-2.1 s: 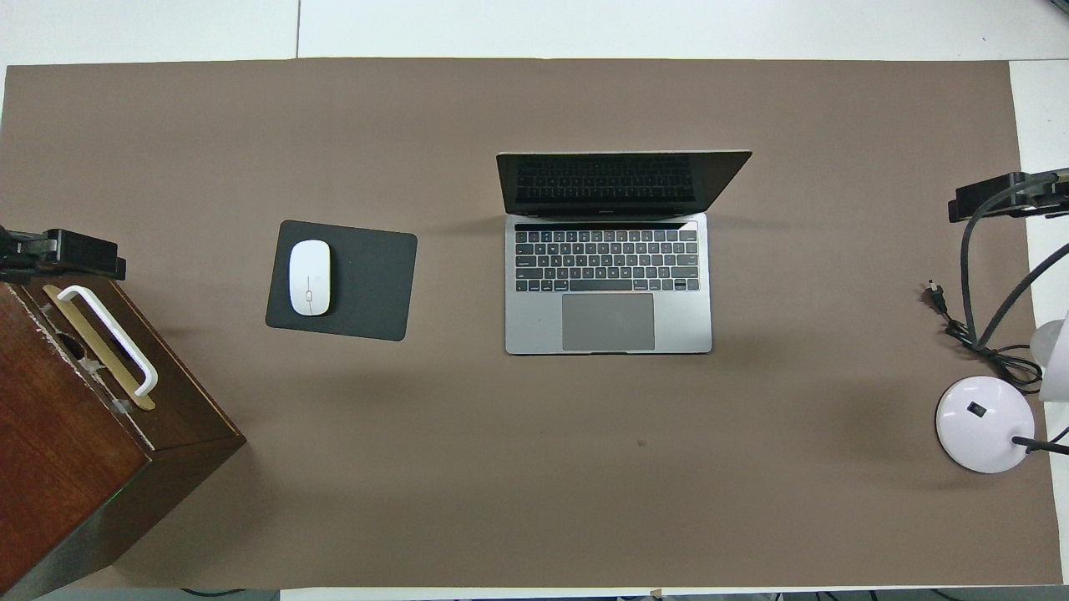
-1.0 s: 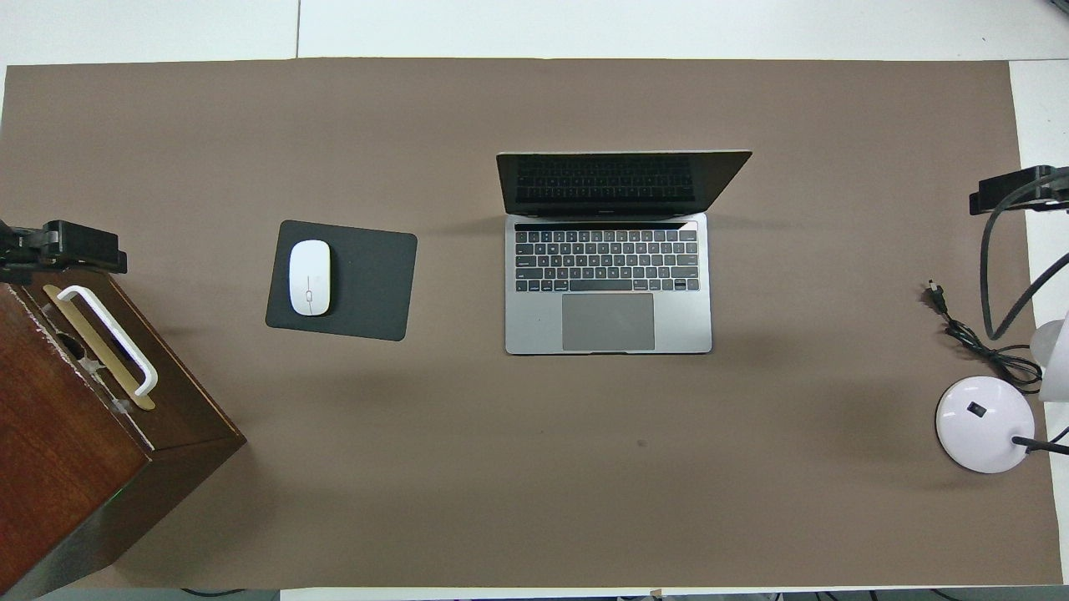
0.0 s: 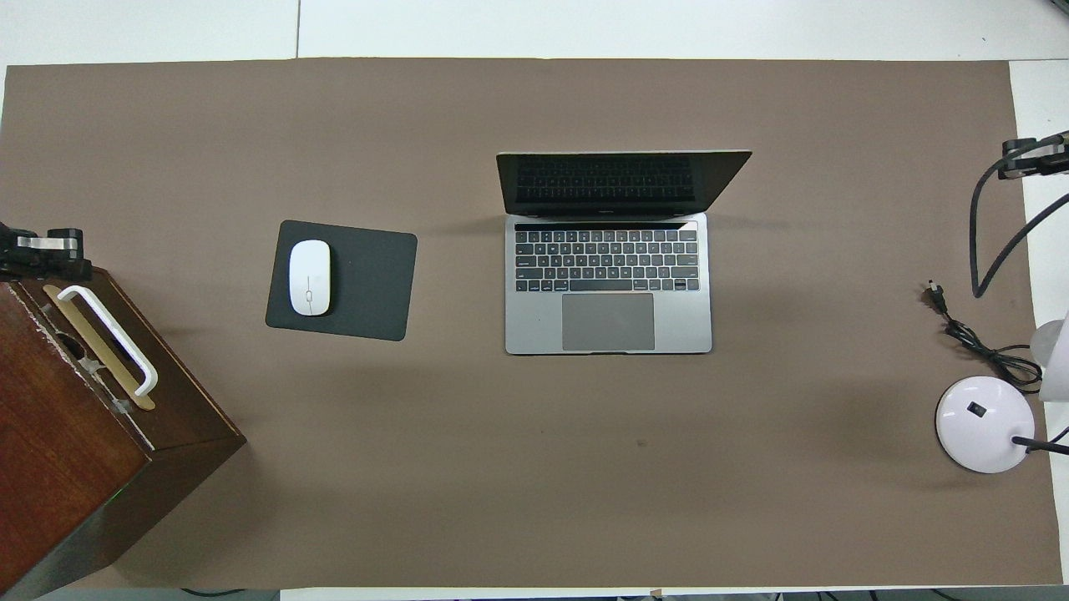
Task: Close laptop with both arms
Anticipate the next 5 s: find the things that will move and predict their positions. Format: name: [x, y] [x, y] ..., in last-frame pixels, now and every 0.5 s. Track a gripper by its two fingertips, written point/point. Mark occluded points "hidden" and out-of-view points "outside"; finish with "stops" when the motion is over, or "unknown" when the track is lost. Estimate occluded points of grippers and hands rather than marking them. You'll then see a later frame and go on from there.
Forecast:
robot's left gripper: [82, 269]/[75, 270] [107, 260]/[106, 260] [157, 261]/[156, 261] [243, 282]/[242, 282] [311, 298]/[310, 298] [369, 313]/[368, 312] [422, 319]/[422, 318] [467, 314]/[466, 314] [483, 312]/[482, 312] [496, 303]/[496, 303] [512, 311]/[511, 310]
robot's right gripper: [1007, 169]/[1006, 170] [984, 100]/[983, 100] [877, 75]/[877, 75] [813, 74]/[813, 74] [776, 77]/[775, 77] [730, 84]/[729, 84] [700, 93]/[699, 93] [667, 102]/[666, 102] [660, 104]/[659, 104] [632, 114]/[631, 114] [622, 143]/[622, 143]

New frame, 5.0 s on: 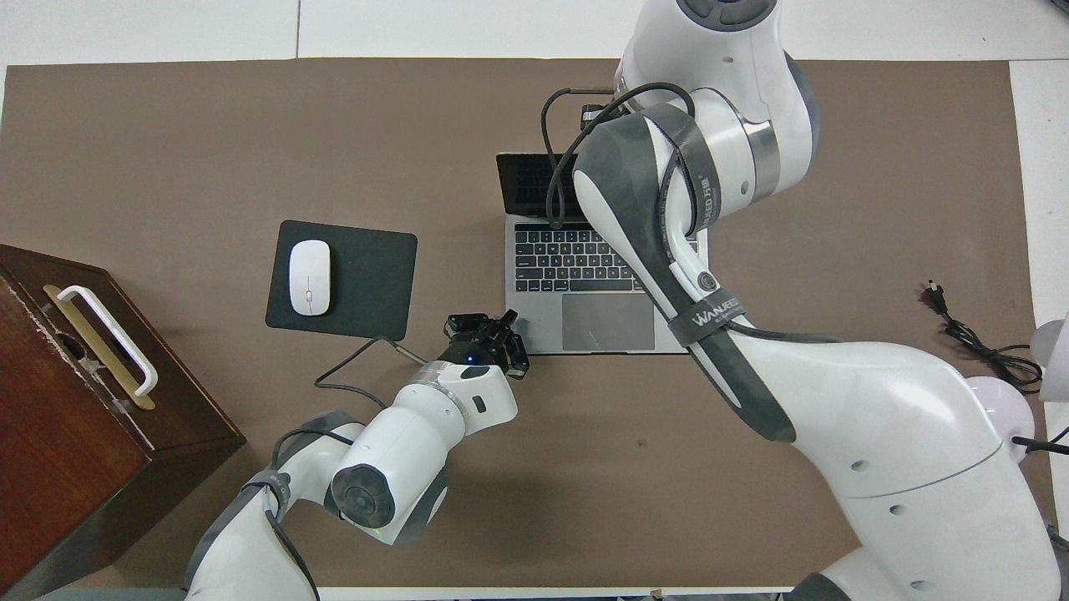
silver laptop: [611, 250] [611, 261] [611, 276] stops
robot's right gripper: [622, 143]/[622, 143] [624, 179]/[624, 179] [644, 215]/[643, 215] [655, 256]/[655, 256] [653, 268]/[652, 268] [646, 271]/[646, 271] [642, 277]/[641, 277] [642, 278]/[641, 277] [643, 275]/[642, 275] [731, 228]/[730, 228] [889, 188]/[889, 188]

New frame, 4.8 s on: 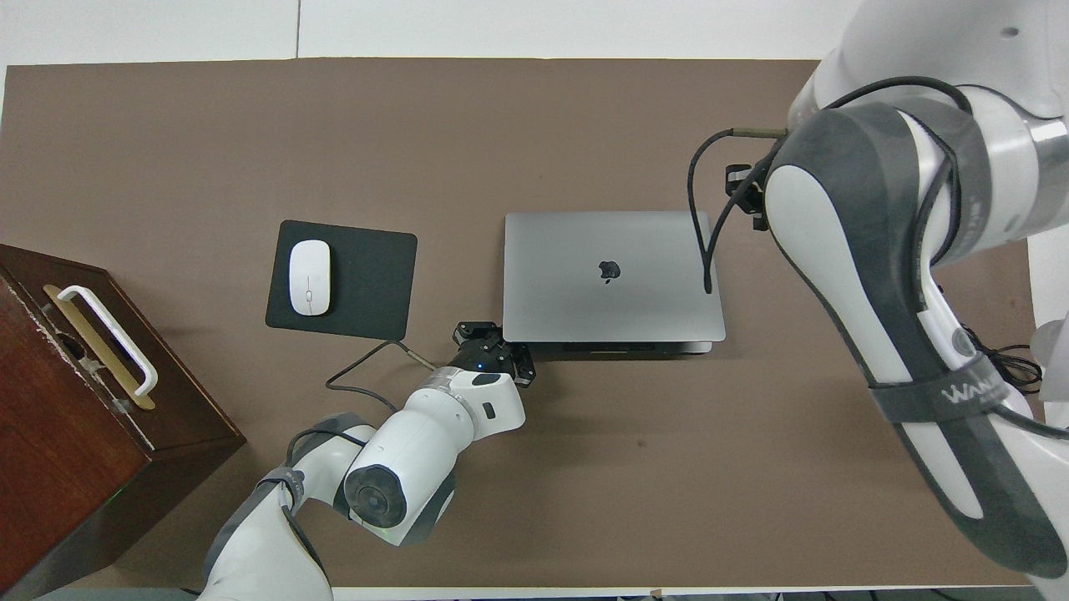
robot's left gripper: [519, 321]/[519, 320] [519, 320]/[518, 320] [518, 323]/[517, 323] [514, 333]/[513, 333] [481, 366]/[480, 366] [421, 384]/[421, 384] [344, 362]/[343, 362] [209, 327]/[165, 321] [127, 300]/[43, 302] [81, 275]/outside [92, 256]/[4, 260]
robot's right gripper: [821, 203]/[821, 203] [954, 166]/[954, 166] [924, 204]/[923, 204] [918, 265]/[917, 265] [929, 278]/[915, 278] [986, 266]/[902, 276] [995, 263]/[904, 274] [1015, 252]/[924, 261] [1012, 242]/[920, 252] [1018, 248]/[925, 257] [1028, 259]/[936, 266]

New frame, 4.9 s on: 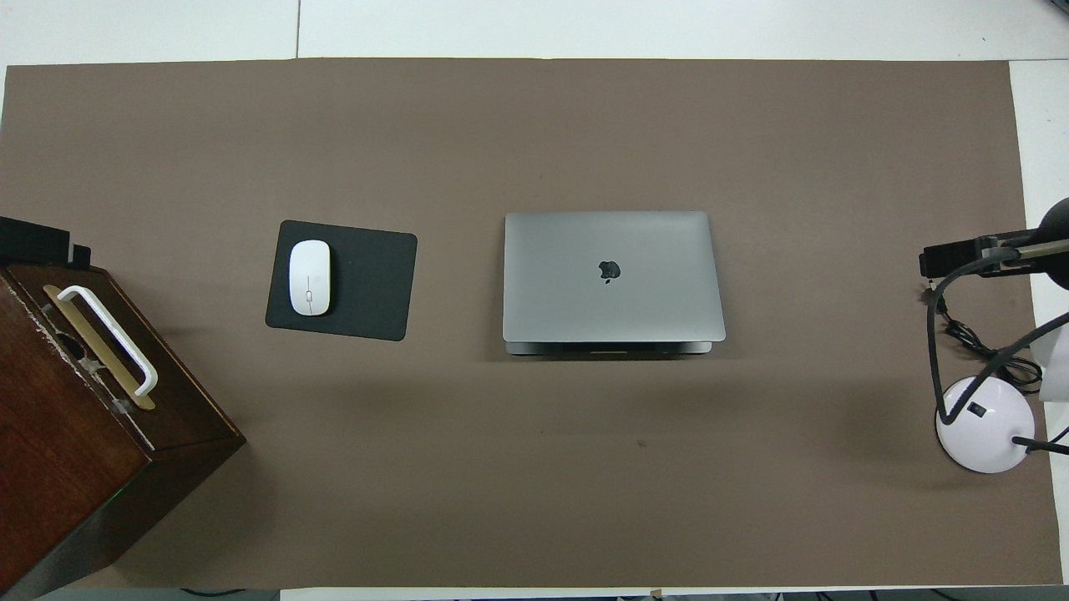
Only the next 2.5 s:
robot's left gripper: [82, 256]/outside [113, 258]/[27, 265] stops
robot's right gripper: [1022, 256]/[929, 264] [1057, 260]/[965, 262] stops

